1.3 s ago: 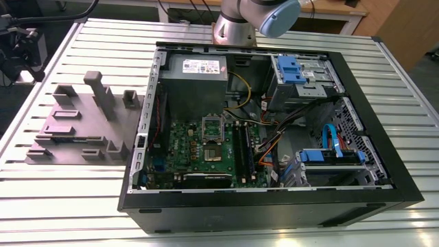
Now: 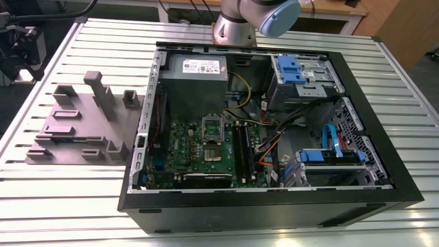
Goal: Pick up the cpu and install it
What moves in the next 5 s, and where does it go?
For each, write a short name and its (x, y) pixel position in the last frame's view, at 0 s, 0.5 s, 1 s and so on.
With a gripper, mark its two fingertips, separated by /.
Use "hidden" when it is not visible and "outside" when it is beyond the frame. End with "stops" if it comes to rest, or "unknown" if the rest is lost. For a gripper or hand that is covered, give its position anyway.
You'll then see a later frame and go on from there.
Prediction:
square silver CPU chip: (25, 77) (24, 76) (24, 76) (23, 75) (23, 75) (22, 74) (21, 73) (21, 72) stops
gripper: (39, 81)/(17, 80) (39, 80)/(17, 80) (38, 80)/(17, 80) (38, 79)/(16, 79) (37, 79)/(16, 79) (37, 78)/(15, 78) (36, 77)/(14, 77) (35, 76)/(13, 76) stops

